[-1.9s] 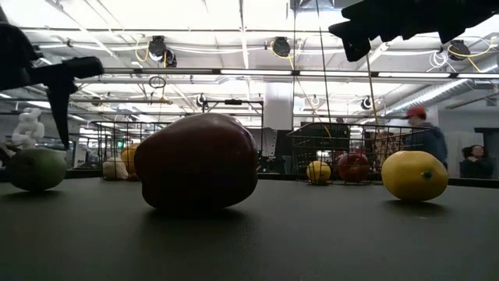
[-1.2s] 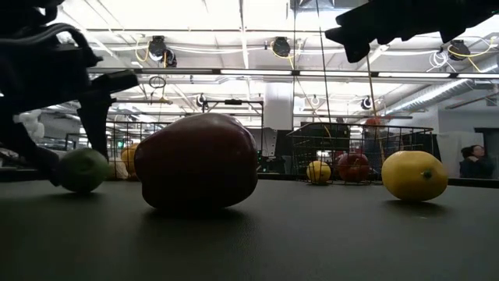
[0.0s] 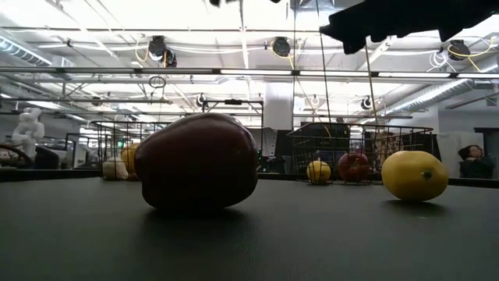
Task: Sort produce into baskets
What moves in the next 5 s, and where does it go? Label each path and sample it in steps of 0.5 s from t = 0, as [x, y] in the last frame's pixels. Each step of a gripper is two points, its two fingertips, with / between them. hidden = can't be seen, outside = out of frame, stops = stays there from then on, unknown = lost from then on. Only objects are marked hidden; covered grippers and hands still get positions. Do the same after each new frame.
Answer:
left gripper: outside [292, 5]/[283, 4] [300, 7]/[292, 9] [300, 7]/[292, 8] [300, 6]/[292, 8] [298, 7]/[291, 9] [294, 7]/[289, 10] [290, 8]/[287, 11] [287, 7]/[283, 11] [264, 34]/[259, 37] [212, 104]/[206, 106]
right gripper: [329, 18]/[320, 30] [305, 0]/[302, 3] [284, 0]/[282, 6] [281, 0]/[279, 7] [279, 0]/[278, 7] [280, 0]/[279, 6] [281, 0]/[280, 5] [282, 0]/[280, 4] [292, 0]/[290, 2] [296, 19]/[293, 21] [279, 67]/[279, 74]

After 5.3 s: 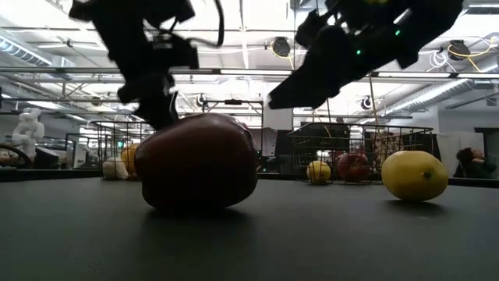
left gripper: [181, 147]/[175, 147] [185, 158]/[174, 157] [198, 169]/[183, 167] [206, 173]/[191, 170] [211, 171]/[198, 169] [216, 170]/[204, 169] [219, 171]/[207, 169] [228, 169]/[217, 167] stops
right gripper: [269, 95]/[270, 106] [244, 128]/[248, 134] [240, 151]/[245, 155] [243, 163]/[249, 164] [246, 164]/[251, 164] [249, 165]/[253, 164] [246, 166]/[250, 165] [242, 165]/[248, 163] [243, 168]/[249, 166] [245, 171]/[249, 168] [244, 176]/[248, 172]

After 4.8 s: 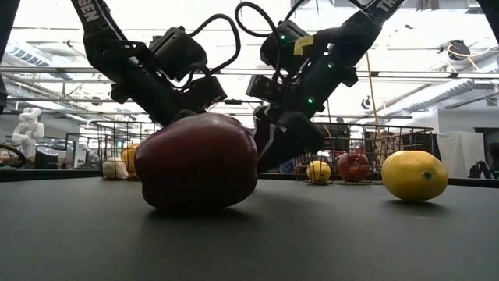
green lime: hidden hidden hidden hidden hidden [297, 106] [310, 151] [309, 172] stops
left gripper: [228, 169]/[217, 168] [228, 169]/[217, 168] [227, 169]/[216, 167] [223, 157]/[209, 157] [211, 112]/[206, 119] [208, 85]/[211, 95] [209, 84]/[211, 94] [208, 80]/[210, 94] [195, 64]/[203, 88] [161, 58]/[179, 92] [166, 128]/[179, 133]
right gripper: [246, 174]/[249, 170] [242, 178]/[246, 174] [238, 176]/[242, 173] [240, 173]/[244, 171] [257, 149]/[262, 148] [297, 109]/[303, 107] [306, 153]/[314, 150] [306, 61]/[306, 76] [327, 12]/[297, 58] [280, 87]/[262, 119] [251, 123]/[248, 143]

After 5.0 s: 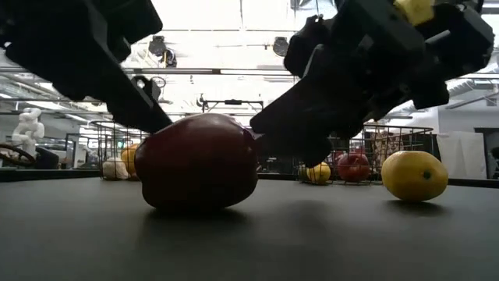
left gripper: [166, 128]/[179, 133] [157, 125]/[176, 134] [163, 130]/[176, 136] [162, 140]/[176, 137] [158, 149]/[175, 140] [162, 149]/[176, 139] [166, 141]/[179, 134] [169, 132]/[182, 128] stops
right gripper: [251, 123]/[248, 143] [245, 132]/[246, 149] [246, 135]/[245, 147] [242, 130]/[242, 136] [241, 126]/[241, 133] [235, 121]/[236, 129] [233, 119]/[234, 127] [234, 124]/[235, 133] [239, 136]/[239, 147] stops

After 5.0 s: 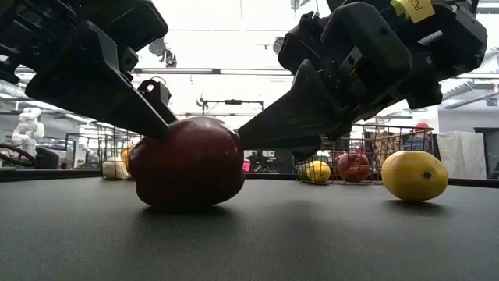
dark red apple: [188, 162] [190, 162] [189, 162] [206, 160] [225, 159] [224, 162] [222, 164] [217, 163] [213, 164] [211, 164] [207, 164]
left gripper: [168, 133]/[183, 130] [173, 131]/[185, 128] [174, 131]/[186, 129] [186, 105]/[188, 102] [179, 140]/[182, 137] [178, 149]/[183, 145] [177, 157]/[185, 152] [180, 158]/[187, 153] [182, 157]/[189, 152] [184, 156]/[190, 150] [186, 150]/[192, 144]
right gripper: [238, 133]/[238, 144] [236, 133]/[237, 144] [237, 137]/[237, 144] [244, 126]/[245, 131] [260, 123]/[261, 127] [266, 132]/[268, 137] [270, 143]/[273, 148] [259, 156]/[259, 162] [254, 148]/[254, 155] [249, 145]/[249, 152] [248, 140]/[249, 150]

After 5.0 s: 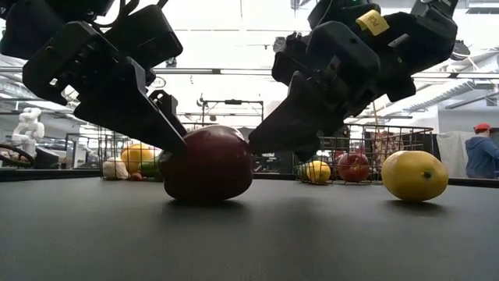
dark red apple: [207, 164] [207, 164] [207, 164] [202, 164] [198, 163] [204, 160] [233, 128] [285, 79] [346, 105] [374, 131] [383, 155]
left gripper: [186, 150]/[192, 144] [186, 150]/[192, 144] [186, 150]/[192, 144] [183, 150]/[190, 144] [180, 150]/[188, 144] [187, 140]/[190, 137] [196, 100]/[195, 110] [190, 52]/[196, 77] [189, 54]/[195, 78] [187, 61]/[194, 82] [187, 79]/[194, 96]
right gripper: [248, 140]/[249, 150] [247, 138]/[248, 147] [247, 135]/[248, 145] [242, 139]/[244, 147] [238, 143]/[239, 150] [241, 136]/[242, 142] [263, 104]/[264, 108] [305, 60]/[307, 64] [357, 88]/[359, 89] [378, 104]/[381, 105] [370, 76]/[375, 85]

